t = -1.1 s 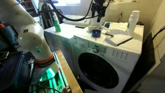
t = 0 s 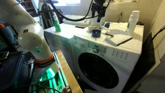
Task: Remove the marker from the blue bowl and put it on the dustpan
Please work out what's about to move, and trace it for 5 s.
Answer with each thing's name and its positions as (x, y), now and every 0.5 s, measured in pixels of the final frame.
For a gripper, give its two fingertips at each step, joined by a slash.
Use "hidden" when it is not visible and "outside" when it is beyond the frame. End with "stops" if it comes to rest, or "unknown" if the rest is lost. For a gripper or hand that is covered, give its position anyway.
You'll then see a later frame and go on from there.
black marker: (96, 33) (96, 33) (96, 33) (96, 33) (96, 33) (96, 33) (96, 33) (97, 30) (99, 27) (107, 28) (114, 31)
gripper: (98, 22)/(93, 18) (96, 23)/(90, 20) (101, 26)/(93, 25) (99, 26)/(91, 24) (97, 27)/(91, 26) (98, 31)/(94, 30) (97, 33)/(94, 32) (97, 33)/(96, 33) (100, 28)/(98, 28) (108, 29)/(107, 29) (114, 32)/(114, 31)

